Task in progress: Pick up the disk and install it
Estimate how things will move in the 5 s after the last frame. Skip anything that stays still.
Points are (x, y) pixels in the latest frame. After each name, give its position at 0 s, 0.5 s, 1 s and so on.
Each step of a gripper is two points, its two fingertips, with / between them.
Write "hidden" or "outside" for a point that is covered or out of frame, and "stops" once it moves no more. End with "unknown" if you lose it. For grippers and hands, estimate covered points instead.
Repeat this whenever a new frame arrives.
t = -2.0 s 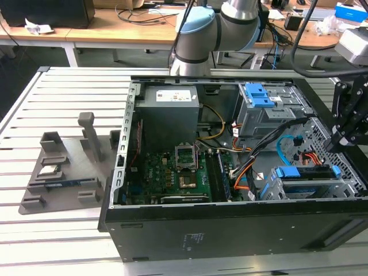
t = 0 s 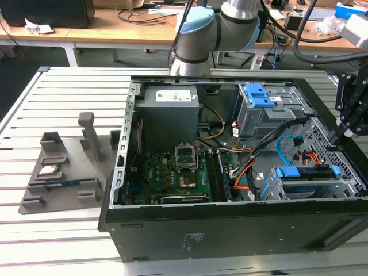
black Robotiq gripper: (329, 138)/(333, 143) (325, 138)/(330, 143) (321, 136)/(327, 144) (320, 133)/(329, 147) (311, 131)/(319, 146) (297, 133)/(305, 147) (292, 136)/(298, 148) (292, 140)/(296, 148) (293, 144)/(297, 151) (294, 148)/(297, 154) (295, 151)/(298, 157)

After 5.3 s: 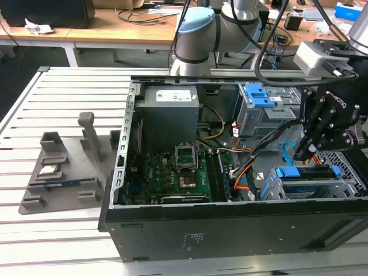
blue SATA cable with black connector: (291, 152) (293, 153) (295, 155) (297, 156) (298, 156) stops
black Robotiq gripper: (295, 154)/(298, 159) (295, 156)/(303, 163) (298, 159)/(306, 166) (303, 161)/(308, 168) (305, 161)/(310, 168) (306, 161)/(311, 168) (306, 162)/(311, 169) (306, 163)/(311, 170) (305, 163)/(311, 171) (307, 162)/(312, 169) (308, 160)/(313, 167)

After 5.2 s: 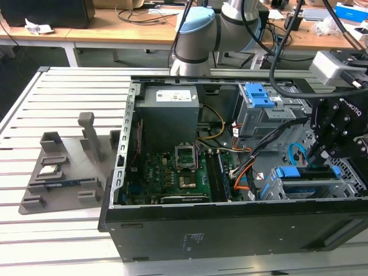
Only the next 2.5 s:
black Robotiq gripper: (308, 159)/(313, 166) (309, 161)/(314, 167) (309, 160)/(315, 166) (313, 154)/(318, 160) (316, 148)/(321, 153) (318, 144)/(323, 150)

